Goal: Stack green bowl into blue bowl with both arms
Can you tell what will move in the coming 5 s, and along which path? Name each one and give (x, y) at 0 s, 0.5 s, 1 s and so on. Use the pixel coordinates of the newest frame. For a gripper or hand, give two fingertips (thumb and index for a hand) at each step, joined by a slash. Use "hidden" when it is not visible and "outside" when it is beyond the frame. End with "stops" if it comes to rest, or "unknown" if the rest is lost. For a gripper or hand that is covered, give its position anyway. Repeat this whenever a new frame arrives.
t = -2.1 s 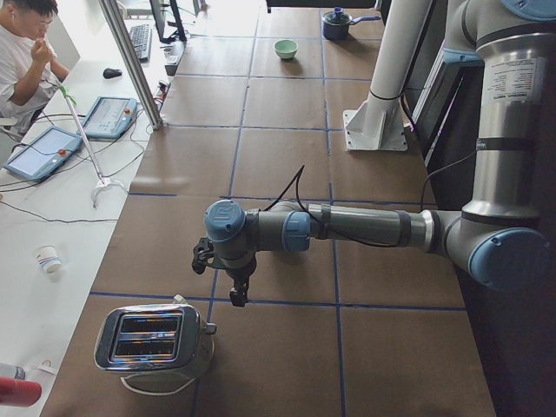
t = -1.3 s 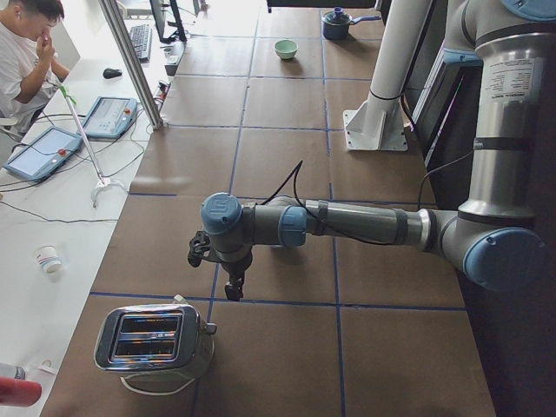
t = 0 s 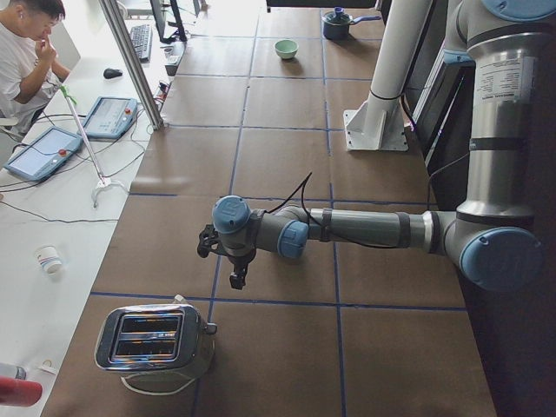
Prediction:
left gripper: (236, 288)/(238, 284) (253, 278)/(255, 273) (270, 267)/(271, 263) (273, 249)/(275, 245) (274, 223)/(275, 220) (280, 184)/(279, 181) (286, 144)/(283, 142) (287, 130)/(284, 128) (287, 126)/(284, 124) (286, 121)/(283, 120) (286, 120)/(283, 119)
right gripper: (269, 13)/(269, 11) (269, 14)/(269, 12) (269, 15)/(269, 13) (270, 16)/(270, 14) (270, 17)/(270, 15) (270, 17)/(270, 15) (270, 17)/(270, 15) (272, 17)/(272, 15) (275, 18)/(275, 16) (278, 19)/(278, 17) (280, 29)/(280, 27)
human hand on the left: (43, 40)/(46, 36) (43, 40)/(46, 36) (43, 40)/(47, 36) (54, 48)/(58, 46) (64, 55)/(69, 55) (61, 54)/(66, 54) (58, 53)/(64, 54) (53, 46)/(58, 47) (46, 39)/(51, 37) (40, 31)/(44, 27) (39, 30)/(43, 25)
human hand on the right: outside outside outside outside (62, 56)/(67, 54) (62, 56)/(66, 55) (61, 55)/(65, 56) (57, 49)/(60, 49) (52, 41)/(53, 39) (48, 33)/(47, 29) (47, 32)/(46, 27)

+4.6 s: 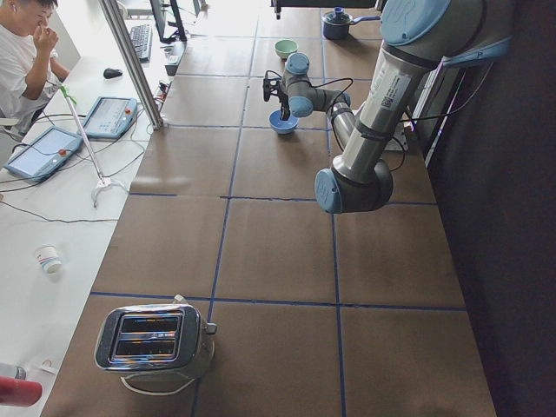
green bowl: (286, 49) (286, 49) (286, 49) (279, 54) (270, 61) (263, 69) (270, 87) (278, 105) (281, 113) stops
left gripper: (286, 121)/(283, 119) (286, 120)/(283, 119) (286, 119)/(282, 118) (284, 118)/(280, 117) (281, 116)/(277, 115) (278, 115)/(274, 113) (276, 117)/(273, 114) (274, 118)/(271, 116) (272, 120)/(270, 118) (271, 122)/(268, 119) (268, 133)/(266, 131)
right gripper: (278, 19)/(278, 17) (281, 30)/(281, 28) (283, 42)/(283, 39) (279, 50)/(279, 46) (271, 56)/(271, 52) (266, 63)/(266, 60) (274, 81)/(274, 77) (282, 98)/(282, 95) (284, 100)/(284, 96) (281, 89)/(281, 86) (277, 73)/(277, 70)
human hand on the left: (39, 30)/(43, 26) (39, 30)/(43, 25) (39, 30)/(43, 25) (38, 29)/(42, 24) (37, 28)/(41, 23) (37, 28)/(40, 23) (38, 31)/(42, 26) (39, 33)/(44, 29) (42, 36)/(47, 33) (46, 39)/(51, 36) (52, 44)/(58, 42)

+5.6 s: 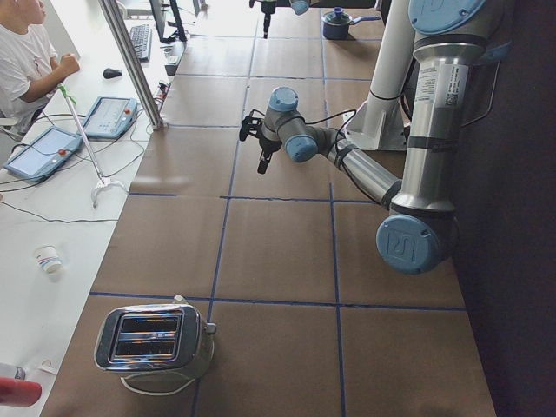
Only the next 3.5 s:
left gripper: (261, 174)/(261, 170) (250, 203)/(249, 199) (244, 242)/(244, 238) (240, 279)/(241, 274) (245, 290)/(246, 285) (249, 297)/(250, 292) stops
right gripper: (265, 38)/(266, 36) (269, 18)/(269, 16) (271, 13)/(271, 11) (272, 11)/(272, 9) (272, 11)/(272, 9) (273, 11)/(273, 10) outside outside

